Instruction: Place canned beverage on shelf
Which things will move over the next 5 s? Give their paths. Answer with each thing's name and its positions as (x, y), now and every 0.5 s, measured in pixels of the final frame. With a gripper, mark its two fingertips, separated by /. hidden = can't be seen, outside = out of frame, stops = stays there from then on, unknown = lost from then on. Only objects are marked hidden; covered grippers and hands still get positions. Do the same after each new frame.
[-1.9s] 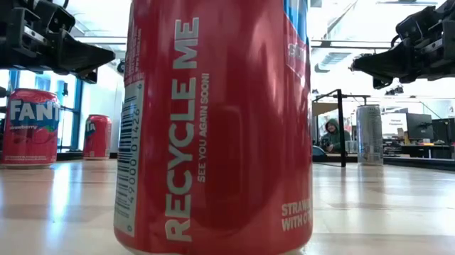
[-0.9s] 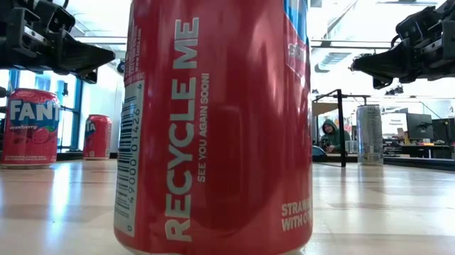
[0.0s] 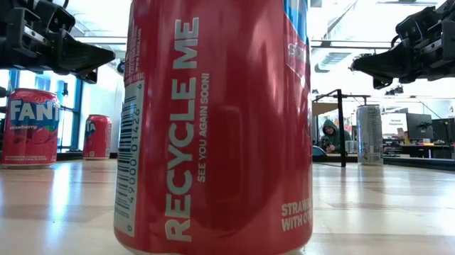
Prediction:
robot's right gripper: (352, 66)/(351, 66) (352, 66)/(352, 66) (352, 66)/(352, 66) (350, 69)/(349, 69) (352, 44)/(352, 45) outside outside outside/(247, 0) (230, 13)/(224, 37) (233, 68)/(224, 81) (226, 93)/(216, 103)

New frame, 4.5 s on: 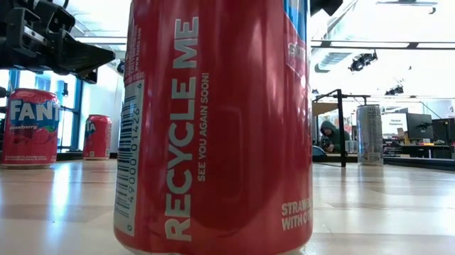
robot's right gripper: (233, 68)/(224, 81) (226, 93)/(216, 103) (224, 101)/(216, 108) (213, 101)/(209, 109) (208, 102)/(208, 110) (205, 100)/(207, 109) (200, 97)/(205, 106) (201, 97)/(207, 109) (198, 95)/(200, 106) (201, 101)/(196, 113) (210, 105)/(195, 111)

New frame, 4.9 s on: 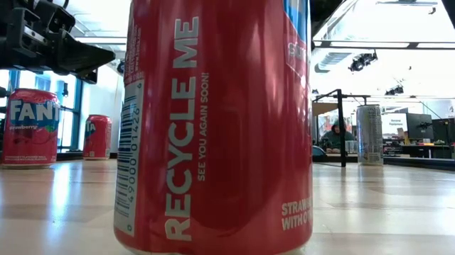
robot's right gripper: (210, 105)/(196, 112) (197, 93)/(191, 100) (182, 26)/(188, 38) (205, 43)/(216, 51) (211, 51)/(218, 59) (204, 65)/(212, 72) (209, 70)/(216, 76) (225, 71)/(232, 76) (219, 62)/(224, 68) (231, 60)/(234, 69) (238, 61)/(240, 69)

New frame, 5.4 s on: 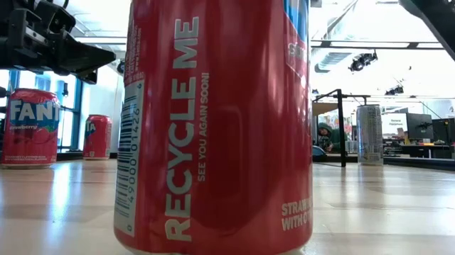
robot's right gripper: (261, 41)/(262, 52) (237, 36)/(240, 45) (229, 71)/(232, 77) (225, 73)/(229, 79) (224, 72)/(227, 78) (223, 71)/(228, 79) (221, 68)/(228, 75) (223, 31)/(229, 41) outside outside/(273, 5) outside/(308, 73)

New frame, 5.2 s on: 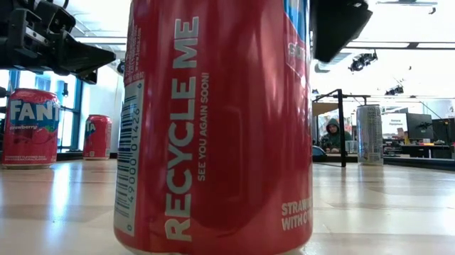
red Fanta strawberry can: (215, 99) (215, 99) (215, 99) (207, 99) (197, 99) (191, 99) (189, 103) (188, 106) (188, 106) (188, 106) (192, 100)
robot's right gripper: outside/(328, 57) outside outside outside outside outside outside/(167, 5) outside outside/(176, 14) (171, 7)/(186, 62) (172, 20)/(187, 65)

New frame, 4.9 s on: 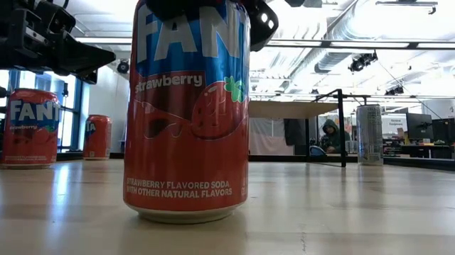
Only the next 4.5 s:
red Fanta strawberry can: (188, 106) (203, 84) (223, 30) (225, 27) (225, 40) (230, 57) (232, 73) stops
robot's right gripper: (171, 18)/(187, 66) (183, 20)/(190, 57) outside (214, 3)/(219, 16) (221, 12)/(225, 23) (228, 46)/(231, 52) (229, 59)/(232, 66) stops

